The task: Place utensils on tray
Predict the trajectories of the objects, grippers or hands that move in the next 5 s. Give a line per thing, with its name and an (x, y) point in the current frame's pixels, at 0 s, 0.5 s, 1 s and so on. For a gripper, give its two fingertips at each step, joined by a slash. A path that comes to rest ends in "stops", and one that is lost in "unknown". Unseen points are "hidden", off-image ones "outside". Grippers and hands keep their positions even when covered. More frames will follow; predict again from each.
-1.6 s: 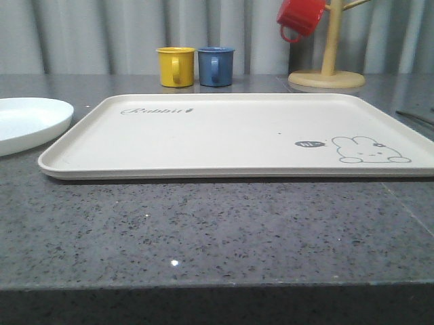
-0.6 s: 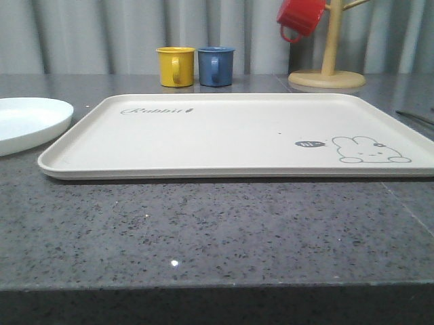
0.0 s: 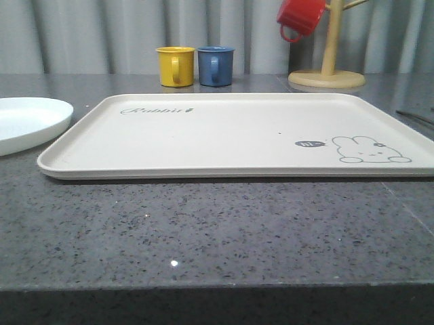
white plate: (30, 125) (30, 125) (30, 125) (30, 125) (30, 125) (30, 125) (29, 119) (26, 90) (92, 54) (155, 102) (157, 123)
robot's left gripper: outside outside outside outside outside outside/(8, 134) outside/(4, 146) (9, 104)/(10, 105) (138, 9)/(139, 10) (194, 115)/(195, 116) (194, 119)/(209, 133)

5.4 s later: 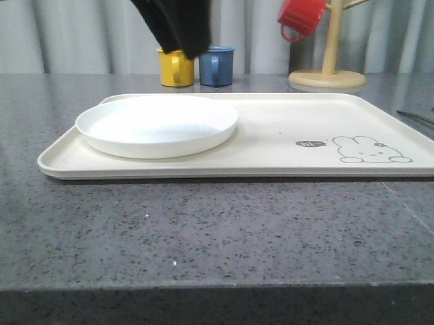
metal fork: (418, 118) (418, 118) (418, 118) (418, 118) (418, 118) (418, 118) (418, 118) (418, 118) (418, 118) (418, 118) (418, 95)
robot's left gripper: (179, 36)/(193, 42) outside outside outside outside stops

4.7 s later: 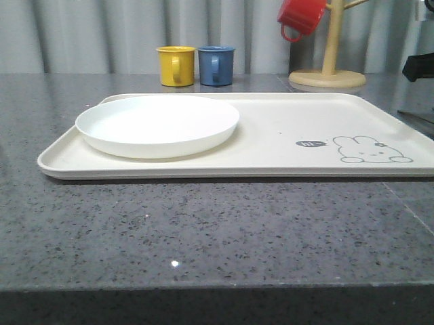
metal fork: (418, 118) (418, 82) (405, 62) (335, 100) (280, 130) stops
robot's right gripper: outside outside (422, 52)/(429, 53) (292, 93)/(298, 94) (276, 121)/(281, 122) (267, 120)/(288, 124) (316, 77)/(347, 80) outside outside outside outside

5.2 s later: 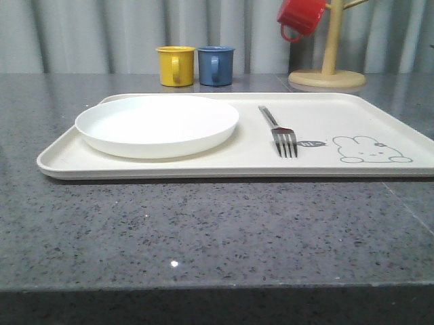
pair of metal chopsticks: (432, 46) (365, 93) (324, 123) (321, 129) (319, 132) stops
metal spoon: hidden hidden hidden hidden hidden hidden hidden hidden hidden (411, 66) (400, 86)
robot's right gripper: outside (354, 102)/(368, 104) (323, 127)/(336, 128) (318, 130)/(338, 132) (396, 82)/outside outside outside outside outside outside (372, 112)/(378, 112)

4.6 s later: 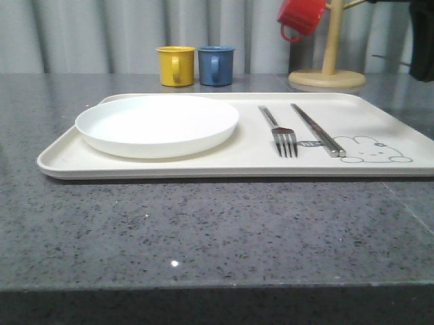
metal spoon: (411, 66) (397, 92) (384, 118) (375, 134) stops
robot's right gripper: (425, 74)/(432, 74) (370, 120)/(376, 121) (363, 126)/(369, 126) (352, 123)/(376, 125) (392, 17)/(416, 18) outside outside outside outside stops

